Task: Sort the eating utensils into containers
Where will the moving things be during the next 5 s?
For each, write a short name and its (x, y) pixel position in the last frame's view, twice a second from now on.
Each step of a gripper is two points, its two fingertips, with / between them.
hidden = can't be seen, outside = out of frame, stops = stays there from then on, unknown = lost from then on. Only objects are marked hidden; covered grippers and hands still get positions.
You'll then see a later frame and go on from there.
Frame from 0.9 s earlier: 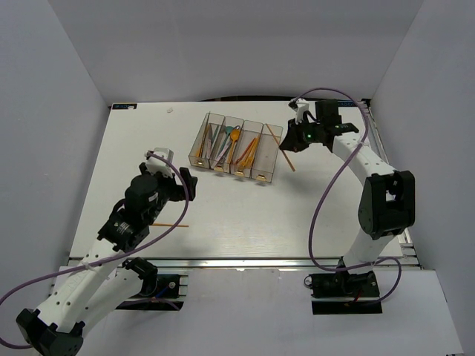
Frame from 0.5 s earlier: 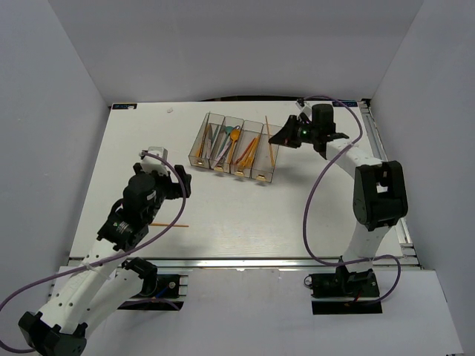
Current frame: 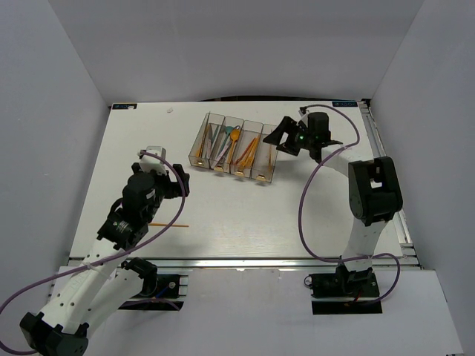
orange chopstick: (270, 148) (275, 156) (275, 156) (275, 156) (275, 156) (275, 156) (275, 156) (275, 156) (275, 156) (273, 157) (271, 157)
orange chopstick: (163, 225) (163, 225) (163, 225) (163, 225) (165, 222) (180, 197) (238, 161) (262, 143) (268, 140) (265, 149) (263, 155)
robot's left gripper: (162, 172)/(187, 174) (160, 173)/(186, 173) (169, 195)/(169, 195) (156, 231)/(166, 216) (160, 221)/(160, 219) (171, 201)/(172, 201) (246, 159)/(246, 159) (267, 140)/(268, 140) (269, 138)/(270, 139) (260, 137)/(271, 141) (232, 144)/(251, 153)
robot's right gripper: (264, 140)/(277, 147) (265, 136)/(278, 141) (264, 157)/(275, 137) (269, 176)/(278, 154) (271, 176)/(280, 155) (276, 172)/(287, 152) (285, 167)/(297, 149) (289, 165)/(302, 148) (291, 165)/(304, 149) (293, 164)/(306, 148) (304, 159)/(320, 147)

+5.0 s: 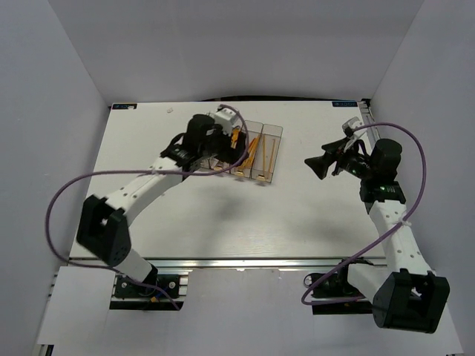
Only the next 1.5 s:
robot's left gripper: (228, 145)/(247, 154) (199, 171)/(219, 183) (192, 174)/(213, 186) (189, 173)/(210, 185)
robot's right gripper: (305, 159)/(321, 146) (314, 165)/(333, 156) (318, 174)/(336, 168) (318, 174)/(336, 169)

